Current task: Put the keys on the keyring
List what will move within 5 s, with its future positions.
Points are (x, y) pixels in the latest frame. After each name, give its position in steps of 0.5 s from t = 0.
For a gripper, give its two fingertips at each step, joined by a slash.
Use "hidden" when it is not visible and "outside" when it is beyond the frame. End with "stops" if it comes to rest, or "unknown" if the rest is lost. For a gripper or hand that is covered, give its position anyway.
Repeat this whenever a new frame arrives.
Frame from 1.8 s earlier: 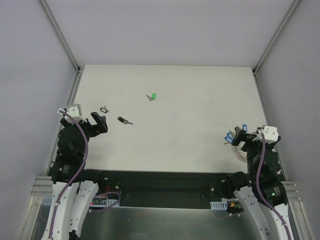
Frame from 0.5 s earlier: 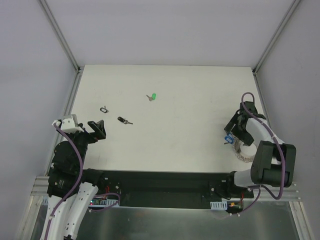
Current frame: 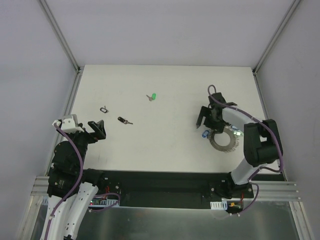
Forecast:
metal keyring disc with tagged keys: (223, 140) (188, 127) (185, 128) (185, 128) (185, 128) (185, 128) (185, 125) (184, 130) (183, 136) stops
robot's left gripper: (82, 122)/(102, 119) (82, 122)/(102, 120) (89, 121)/(109, 120) (96, 121)/(115, 122) (99, 122)/(117, 122) (99, 122)/(118, 122) (100, 122)/(119, 123) (102, 122)/(120, 123) (102, 122)/(121, 124) (103, 123)/(121, 124) (110, 127)/(126, 123)
robot's right gripper: (198, 127)/(213, 132) (182, 120)/(195, 121) (182, 134)/(193, 133) (179, 130)/(187, 128) (173, 120)/(178, 119) (172, 117)/(176, 117) (177, 123)/(177, 123) (177, 133)/(177, 133) (173, 144)/(177, 142) (176, 141)/(180, 140) (183, 134)/(194, 133)

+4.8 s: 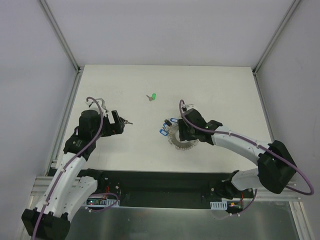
key with solid black tag: (125, 121) (125, 121) (125, 121) (125, 121) (126, 121) (129, 122) (131, 122) (135, 119) (144, 115) (156, 117) (161, 120)
robot's left gripper: (107, 125)/(124, 124) (120, 120)/(128, 118) (123, 117)/(126, 116) (123, 118)/(126, 117) (126, 119)/(127, 118) (128, 119)/(129, 119) (130, 120)/(131, 119) (135, 114)/(136, 114) (145, 109)/(146, 109) (158, 112)/(158, 112) (162, 115)/(162, 116)
robot's right gripper: (180, 136)/(189, 135) (184, 135)/(198, 132) (185, 134)/(200, 132) (185, 134)/(200, 131) (186, 134)/(200, 131) (186, 134)/(200, 131) (186, 134)/(200, 131) (180, 131)/(193, 126) (169, 128)/(179, 120) (162, 124)/(167, 114) (159, 124)/(162, 115)

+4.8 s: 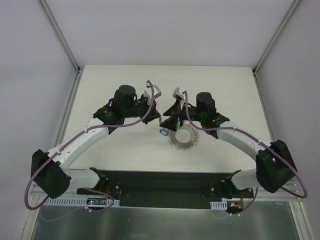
key with solid black tag: (160, 119) (162, 121) (165, 123) (192, 122) (206, 121) (211, 119) (211, 119) hidden hidden (211, 119) (211, 119)
robot's left gripper: (161, 114)/(162, 115) (162, 116)/(163, 117) (157, 111)/(161, 117) (127, 105)/(143, 116) (117, 110)/(135, 119) (116, 111)/(134, 119) (117, 111)/(135, 120) (118, 112)/(136, 121) stops
robot's right gripper: (160, 124)/(163, 114) (160, 122)/(160, 118) (163, 123)/(163, 123) (199, 121)/(199, 121) (213, 121)/(213, 121) (214, 117)/(216, 118) (216, 118)/(223, 125) (202, 127)/(212, 129) (191, 137)/(200, 137) (178, 136)/(186, 135) (174, 143)/(182, 141)

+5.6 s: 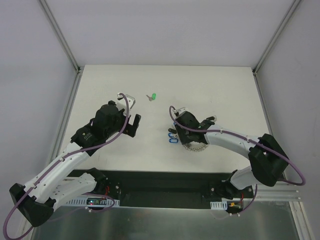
robot's left gripper: (122, 114)/(139, 124) (122, 115)/(139, 124) (122, 115)/(139, 124) (122, 115)/(139, 124) (122, 115)/(139, 124) (122, 115)/(139, 124) (122, 115)/(139, 125) (123, 115)/(140, 125) (123, 115)/(140, 125) (143, 122)/(158, 130) (173, 135)/(177, 143)
robot's right gripper: (183, 139)/(190, 136) (182, 142)/(185, 139) (181, 144)/(183, 142) (184, 145)/(186, 143) (184, 147)/(188, 143) (182, 148)/(185, 145) (183, 144)/(188, 140) (183, 149)/(189, 145) (166, 137)/(172, 134) (197, 125)/(205, 124) (211, 126)/(220, 128)

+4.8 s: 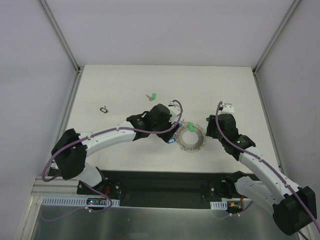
metal keyring disc with tagged keys: (190, 138) (190, 138) (190, 138) (190, 138) (190, 138) (189, 137) (173, 139) (168, 135) (165, 134) (162, 132) (161, 130)
robot's left gripper: (164, 126)/(173, 136) (177, 140)/(178, 145) (182, 142)/(182, 146) (181, 144)/(180, 147) (181, 143)/(181, 144) (180, 141)/(180, 141) (173, 129)/(173, 130) (165, 123)/(166, 123) (160, 121)/(160, 122) (161, 123)/(161, 123) (165, 120)/(166, 120)
robot's right gripper: (208, 127)/(217, 128) (214, 124)/(224, 126) (216, 124)/(226, 126) (217, 124)/(227, 126) (217, 124)/(227, 126) (211, 126)/(221, 127) (190, 128)/(199, 125) (177, 123)/(184, 117) (171, 114)/(180, 103) (166, 123)/(170, 114) (164, 129)/(166, 121)

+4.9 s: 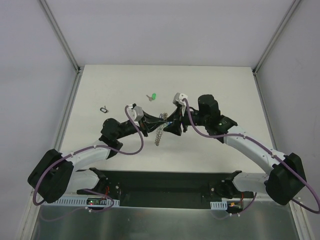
metal keyring disc with tagged keys: (161, 130) (165, 134) (169, 137) (170, 139) (169, 140) (170, 138) (174, 139) (175, 142) (173, 143) (173, 144) (176, 146)
robot's left gripper: (165, 120)/(165, 120) (167, 122)/(167, 122) (169, 122)/(169, 123) (170, 124)/(170, 124) (170, 123)/(170, 124) (167, 122)/(168, 128) (167, 119)/(169, 129) (170, 127)/(172, 131) (172, 125)/(174, 129) (175, 129)/(176, 132) (175, 130)/(176, 132)
robot's right gripper: (164, 129)/(166, 120) (170, 124)/(172, 117) (170, 127)/(171, 121) (170, 127)/(170, 122) (170, 126)/(170, 126) (171, 125)/(171, 125) (173, 128)/(173, 128) (175, 130)/(175, 130) (175, 130)/(175, 130) (176, 131)/(176, 131) (177, 133)/(177, 133)

